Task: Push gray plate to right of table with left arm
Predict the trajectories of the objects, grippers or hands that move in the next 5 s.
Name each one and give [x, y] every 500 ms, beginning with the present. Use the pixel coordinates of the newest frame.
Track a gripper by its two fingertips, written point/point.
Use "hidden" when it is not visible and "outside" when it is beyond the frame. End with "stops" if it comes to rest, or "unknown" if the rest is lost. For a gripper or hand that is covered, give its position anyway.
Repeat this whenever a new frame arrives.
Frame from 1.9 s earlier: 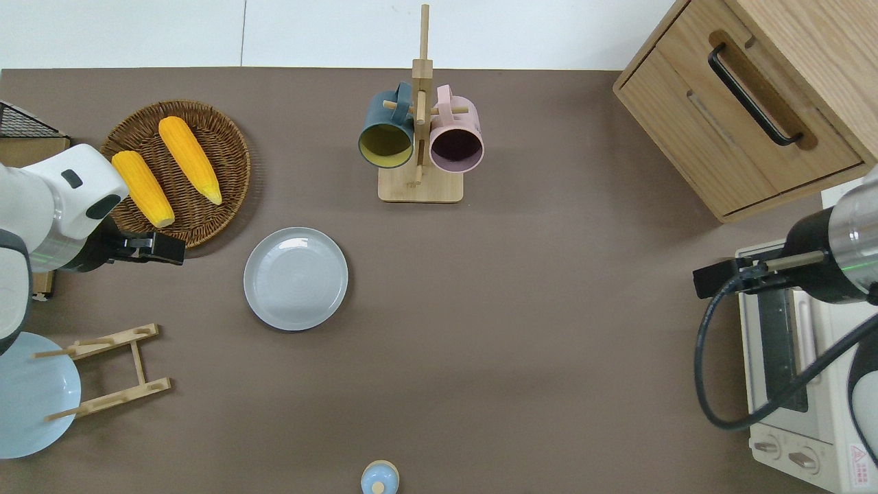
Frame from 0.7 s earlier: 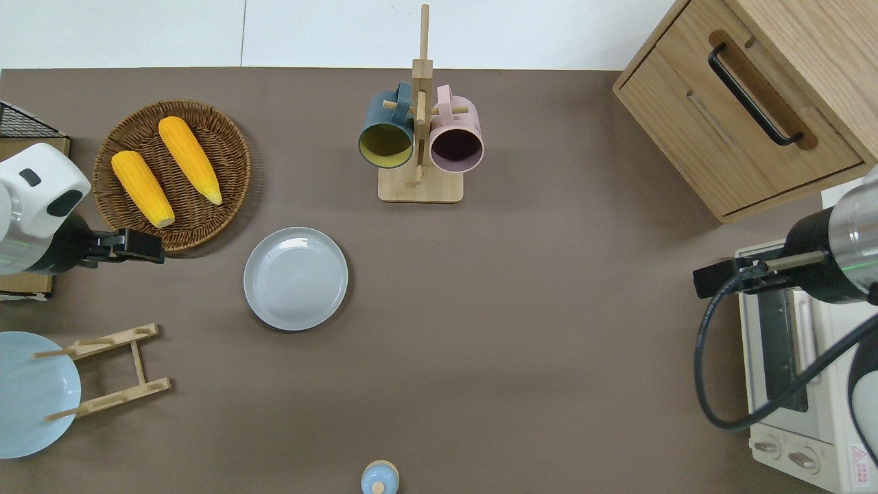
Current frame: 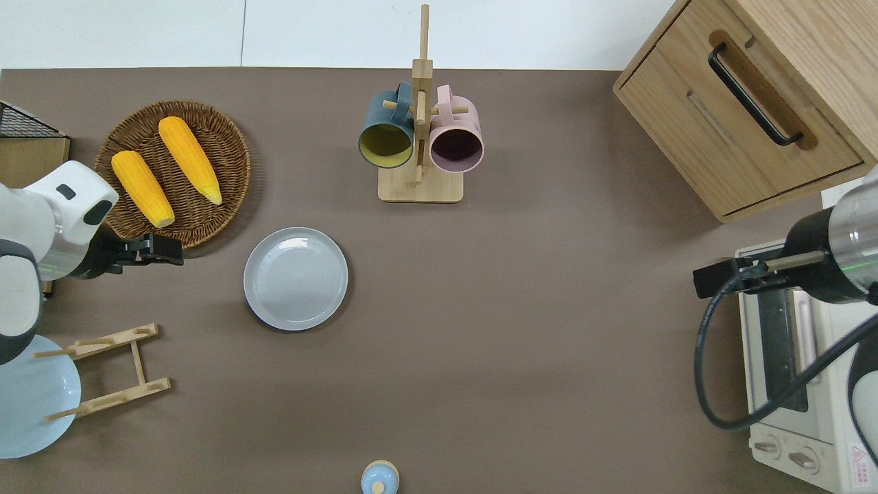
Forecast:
gray plate: [296, 279] [296, 279] [296, 279] [296, 279] [296, 279] [296, 279] [294, 280] [296, 279] [328, 279] [383, 289] [429, 301]
robot's left gripper: [179, 260]/[123, 268] [218, 270]/[165, 280] [244, 277]/[194, 287] [255, 284]/[208, 294] [263, 286]/[218, 296] [262, 287]/[231, 294] [252, 288]/[248, 289] [252, 288]/[250, 288] [283, 291]/[281, 292] [342, 307]/[340, 308] [388, 322]/[386, 323]

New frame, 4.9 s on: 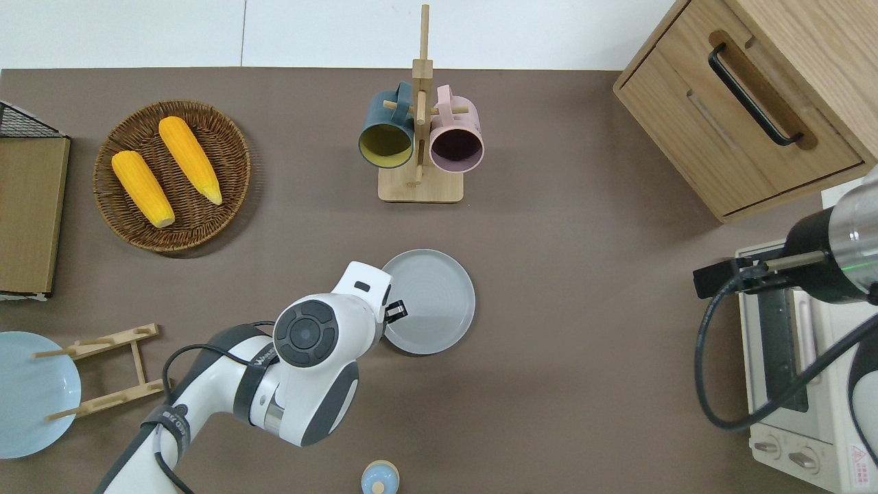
gray plate: [424, 301] [461, 306] [499, 306] [534, 307] [556, 309] stops
robot's left gripper: [382, 320]/[379, 321] [422, 328]/[420, 329] [463, 329]/[461, 330] [495, 330]/[494, 331] [515, 332]/[513, 333] [521, 331]/[518, 333] [533, 318]/[497, 337] [488, 297]/[439, 315] [421, 276]/[362, 285] [286, 261]/[214, 266] [169, 260]/[92, 261]

